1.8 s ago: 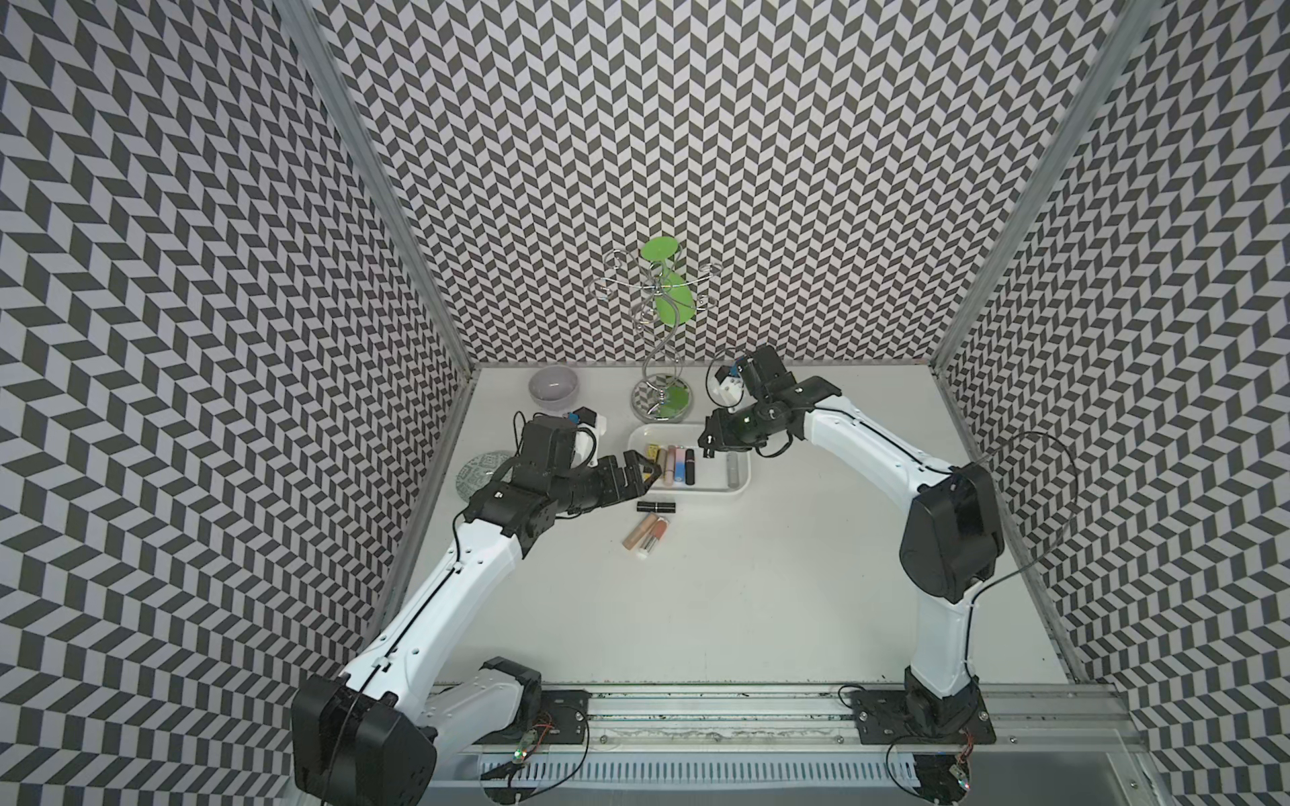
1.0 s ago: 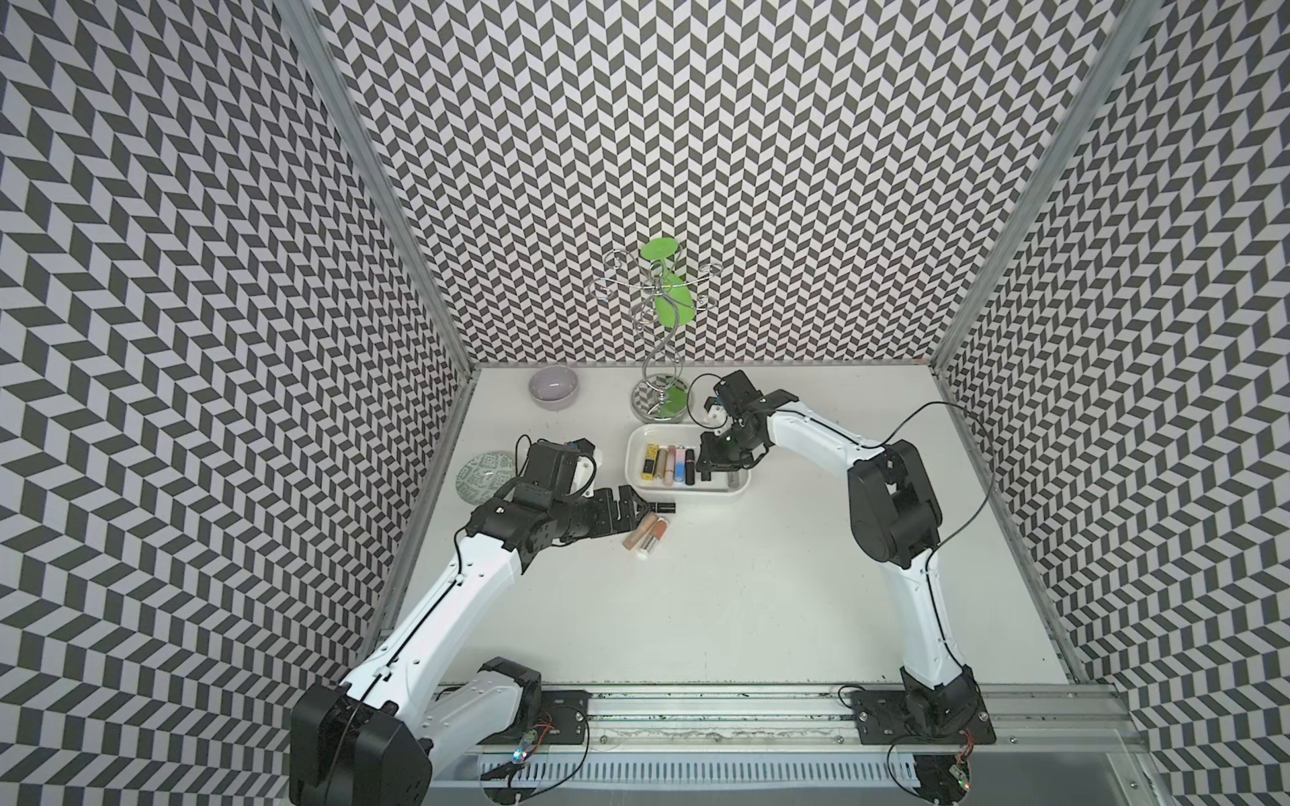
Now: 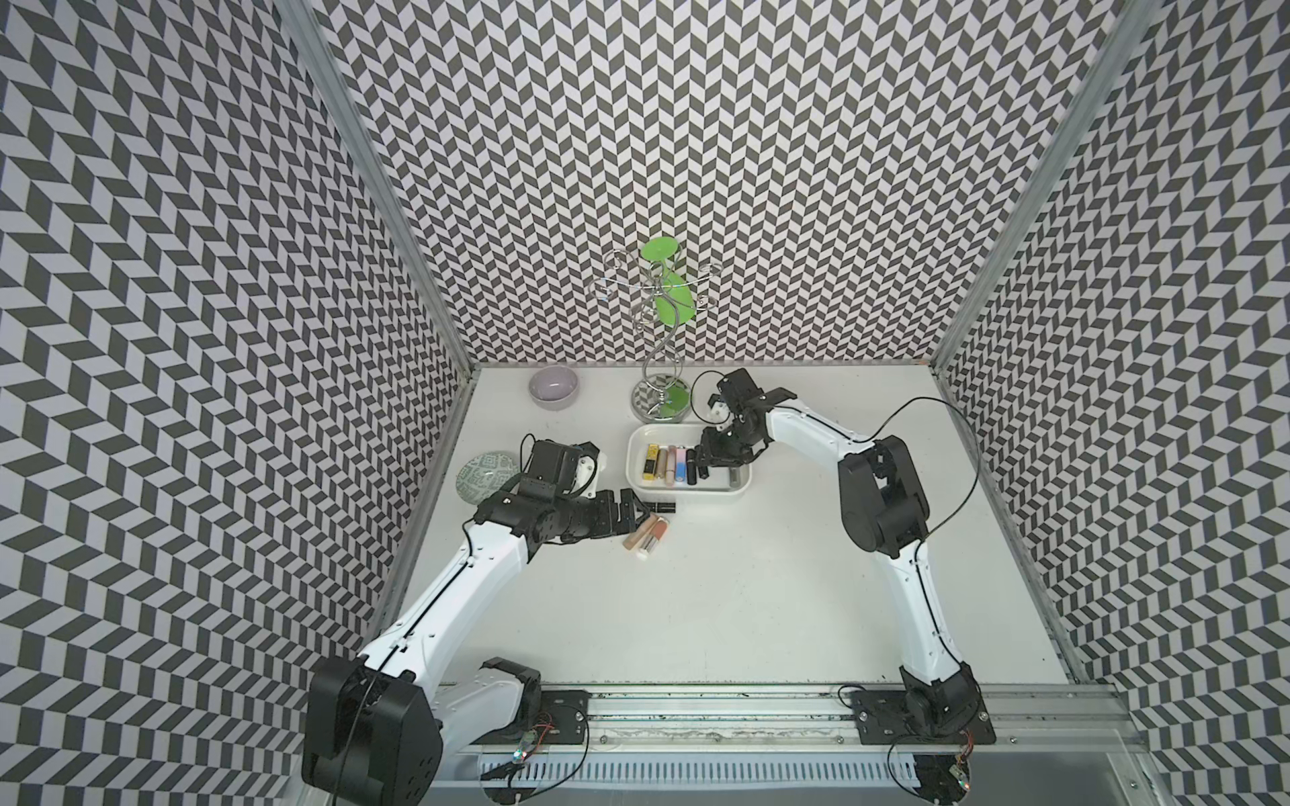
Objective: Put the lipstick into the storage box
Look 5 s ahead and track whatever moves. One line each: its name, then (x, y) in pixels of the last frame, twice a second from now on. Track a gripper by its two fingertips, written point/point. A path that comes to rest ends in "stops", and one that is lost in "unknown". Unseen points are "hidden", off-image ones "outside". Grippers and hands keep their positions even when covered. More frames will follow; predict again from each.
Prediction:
coral lip gloss with silver cap: (653, 538) (653, 538) (653, 538) hidden hidden hidden hidden (661, 546) (665, 556) (700, 535) (718, 507)
robot's left gripper: (604, 522)/(647, 513) (609, 522)/(651, 513) (614, 521)/(656, 513) (629, 530)/(673, 528) (633, 540)/(674, 543) (642, 539)/(675, 544) (648, 540)/(677, 545) (657, 536)/(675, 540) (666, 541)/(677, 544) (702, 531)/(712, 533) (718, 502)/(724, 504)
robot's right gripper: (697, 462)/(711, 463) (700, 464)/(717, 465) (714, 446)/(735, 447) (739, 467)/(761, 465) (740, 493)/(760, 495) (744, 490)/(764, 491) (745, 490)/(765, 490) (745, 490)/(766, 489) (746, 492)/(767, 490) (750, 485)/(770, 484) (741, 468)/(755, 471)

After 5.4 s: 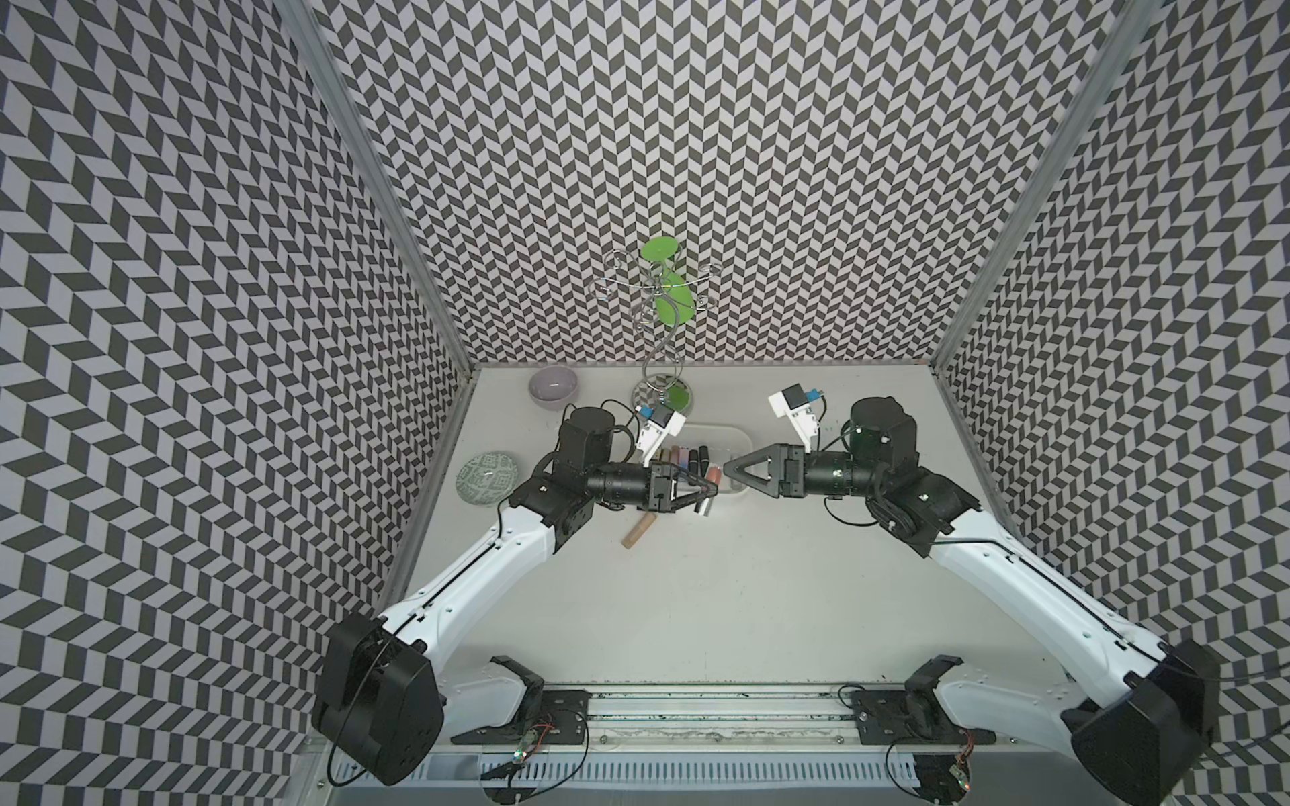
coral lip gloss with silver cap: (712, 494) (712, 494) (709, 492) (709, 486) (707, 484) (706, 478) (713, 458) (720, 439) (718, 444) (719, 454) (723, 458)
robot's left gripper: (712, 489)/(717, 490) (713, 488)/(718, 489) (712, 487)/(715, 488) (711, 481)/(715, 482) (711, 482)/(719, 485) (701, 477)/(719, 480) (648, 465)/(685, 466) (601, 488)/(649, 488) (593, 513)/(642, 512) stops
robot's right gripper: (724, 469)/(734, 470) (707, 477)/(715, 478) (702, 474)/(707, 476) (701, 467)/(705, 469) (698, 466)/(701, 467) (701, 456)/(705, 457) (717, 424)/(726, 426) (715, 418)/(724, 418) (709, 430)/(719, 429) (711, 441)/(720, 440) (716, 446)/(725, 445)

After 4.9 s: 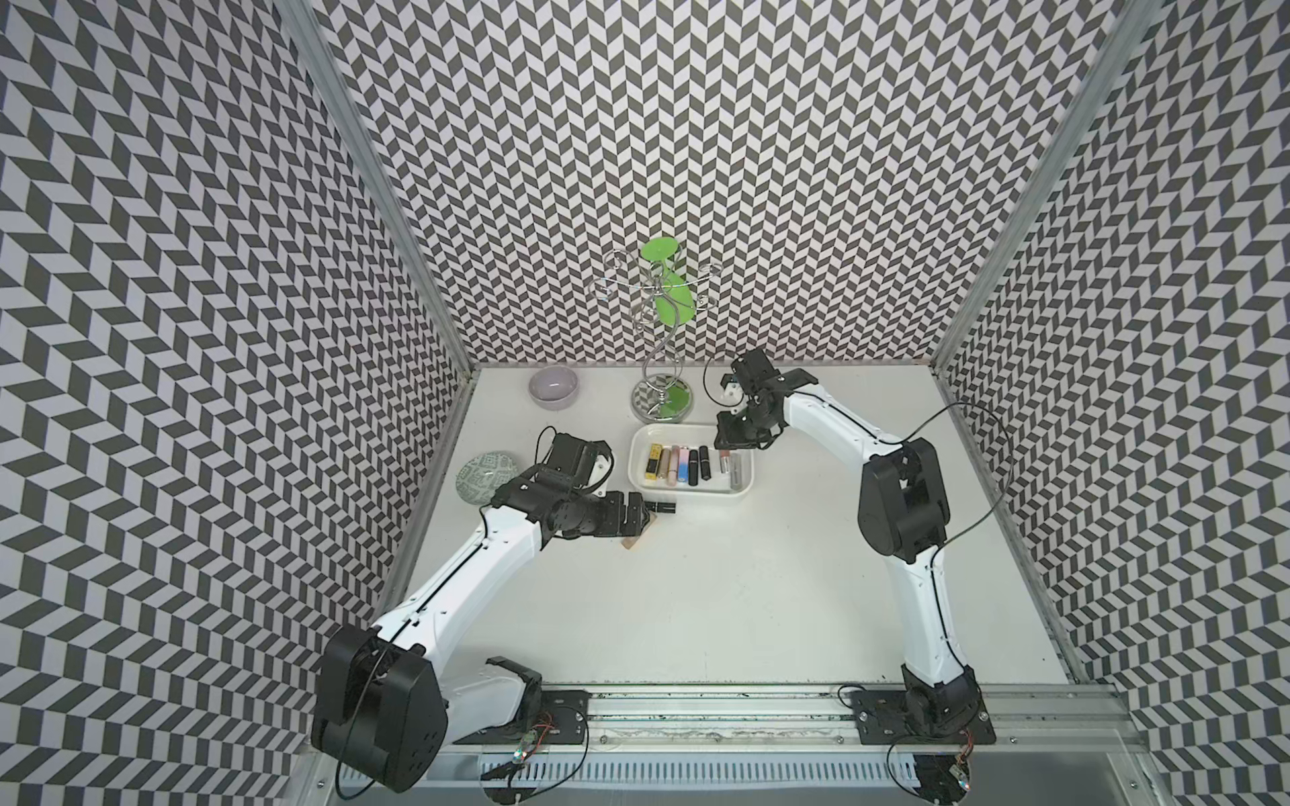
robot's left gripper: (600, 520)/(647, 518) (600, 519)/(647, 517) (599, 520)/(646, 518) (601, 521)/(647, 518) (605, 512)/(651, 510) (614, 514)/(657, 514) (613, 519)/(656, 514) (605, 516)/(648, 514) (614, 524)/(648, 527) (619, 528)/(646, 532) (631, 538)/(647, 540)
robot's right gripper: (717, 445)/(726, 444) (711, 449)/(719, 449) (708, 450)/(718, 450) (706, 452)/(719, 452) (703, 444)/(726, 446) (725, 428)/(753, 430) (740, 436)/(773, 430) (764, 487)/(798, 476) (749, 482)/(782, 470) stops

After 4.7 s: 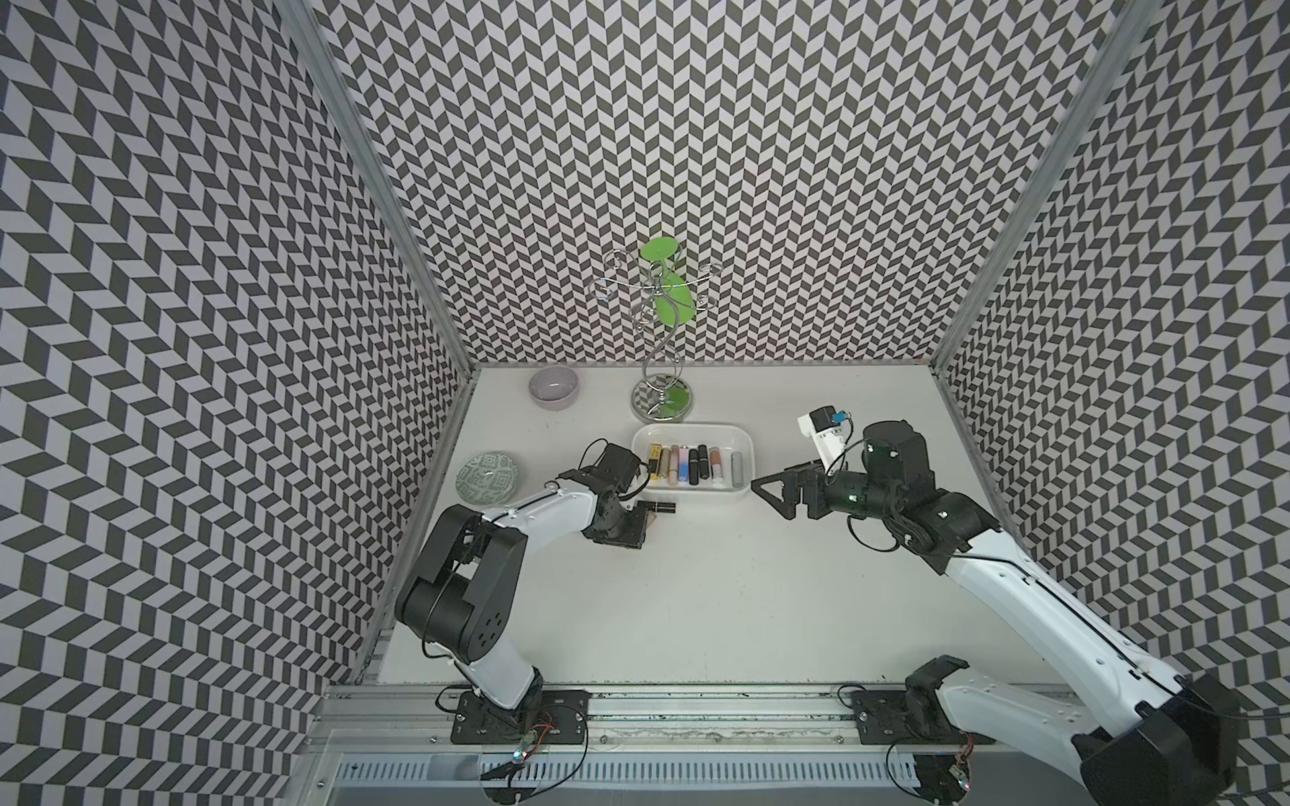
tan lipstick tube: (639, 532) hidden hidden (667, 534) (697, 504) (708, 465) stops
robot's left gripper: (622, 536)/(644, 539) (635, 538)/(647, 539) (638, 538)/(648, 540) (658, 543)/(669, 544) (693, 510)/(701, 511) (707, 471)/(713, 472) (714, 465)/(718, 465) stops
robot's right gripper: (752, 485)/(784, 474) (754, 484)/(787, 473) (756, 484)/(789, 473) (761, 481)/(795, 472) (764, 461)/(782, 464) (750, 457)/(745, 456) (728, 461)/(720, 458) (718, 453)/(714, 451) (710, 430)/(712, 428) (709, 440)/(711, 439) (709, 440)/(710, 440)

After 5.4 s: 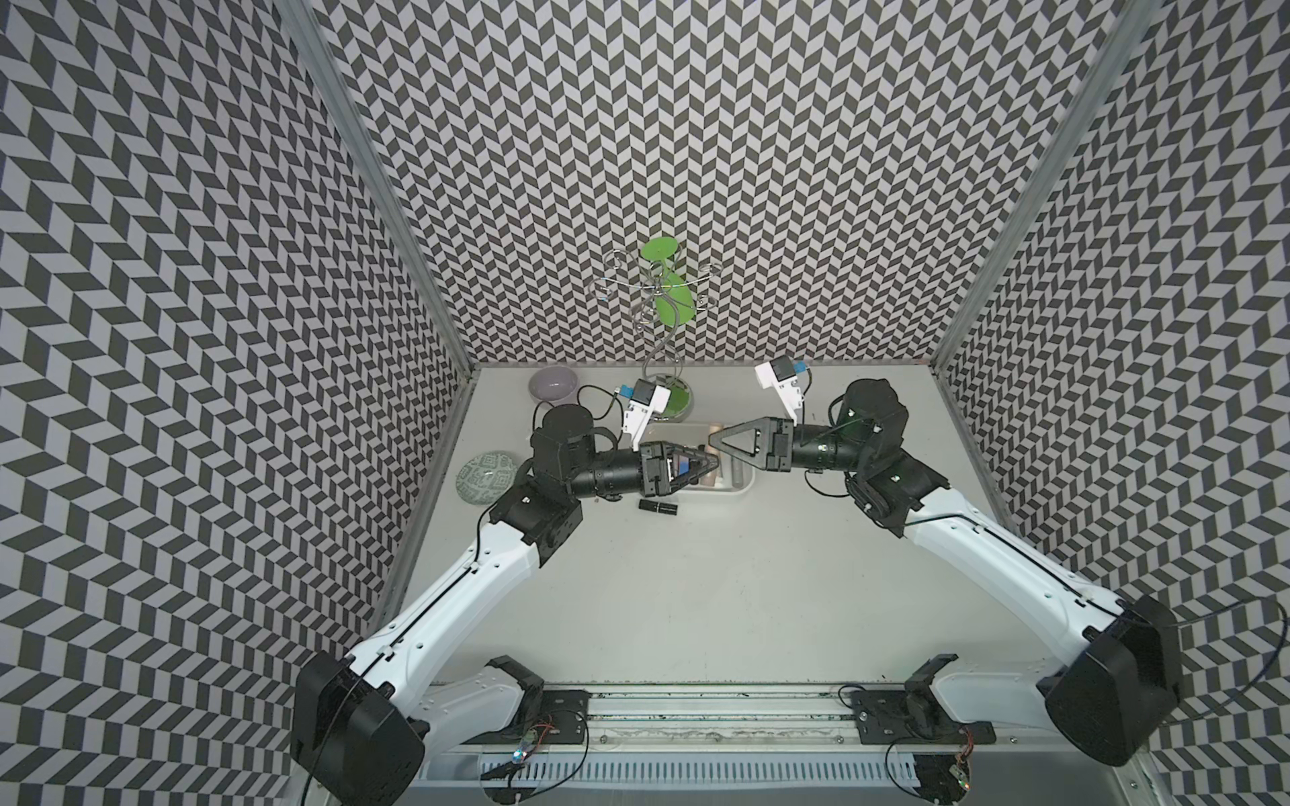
tan lipstick tube: (712, 455) (707, 445) (711, 451) (723, 460) (730, 465) stops
robot's left gripper: (711, 460)/(717, 461) (673, 447)/(700, 443) (618, 478)/(661, 468) (614, 487)/(659, 479) (616, 491)/(660, 483) (621, 497)/(665, 488) (623, 496)/(667, 487) (618, 485)/(661, 477) (611, 496)/(657, 492) (619, 538)/(661, 526) (601, 550)/(632, 517)
robot's right gripper: (709, 441)/(709, 441) (707, 424)/(709, 425) (702, 429)/(709, 430) (721, 452)/(729, 452) (724, 453)/(733, 452) (724, 451)/(741, 451) (718, 446)/(738, 446) (718, 427)/(740, 427) (741, 449)/(764, 447) (735, 491)/(753, 490) (706, 513)/(724, 509)

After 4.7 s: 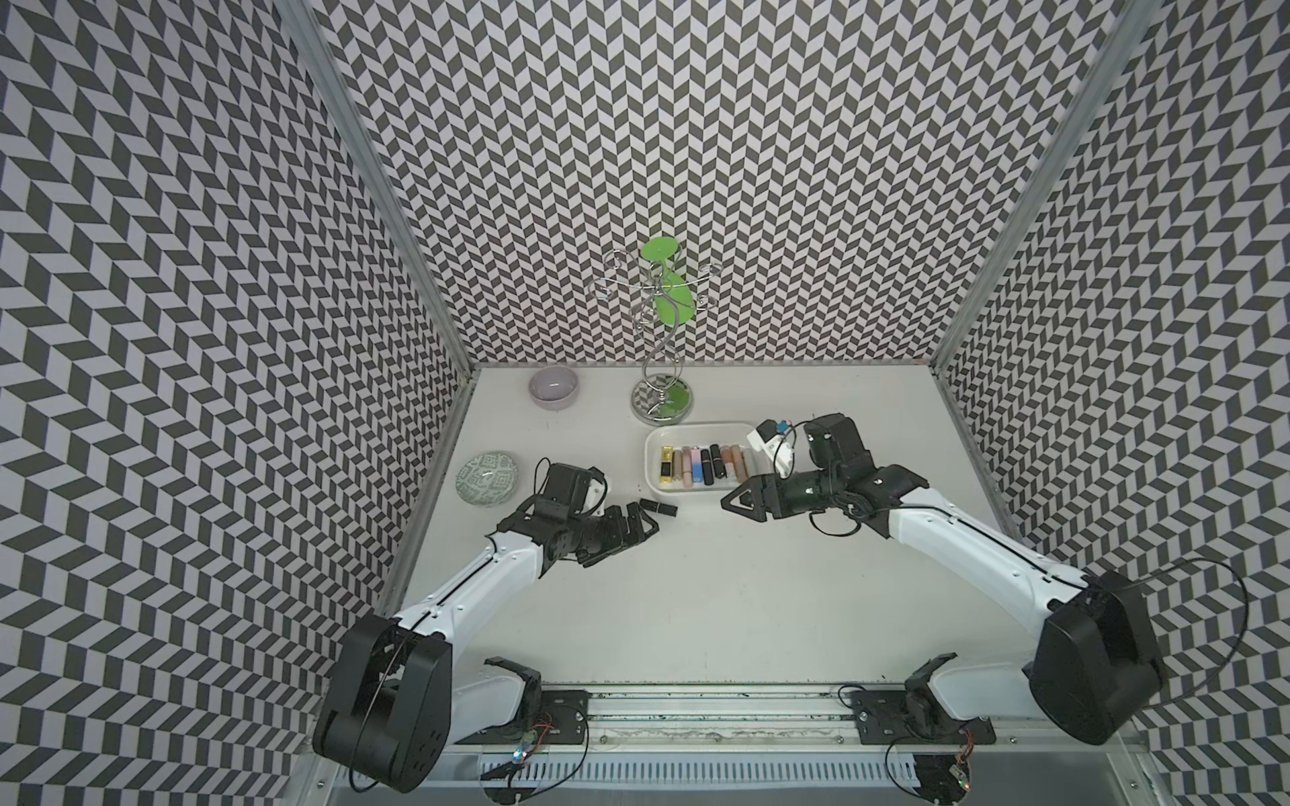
black lipstick with thin band: (657, 508) (657, 508) (657, 508) (658, 508) (659, 508) (670, 518) (674, 523) (680, 536) (686, 564) (696, 594) (701, 627)
robot's left gripper: (619, 545)/(656, 527) (599, 528)/(633, 497) (613, 501)/(646, 484) (634, 495)/(661, 483) (647, 495)/(670, 487) (654, 517)/(680, 512) (651, 513)/(684, 513) (654, 517)/(687, 525) (650, 531)/(683, 544) (645, 516)/(684, 528) (612, 495)/(653, 492)
robot's right gripper: (721, 504)/(739, 502) (705, 511)/(724, 505) (710, 500)/(730, 492) (718, 501)/(739, 493) (719, 497)/(740, 490) (718, 497)/(739, 489) (723, 500)/(744, 491) (731, 503)/(753, 495) (738, 513)/(759, 505) (733, 585)/(759, 563) (714, 650)/(716, 592)

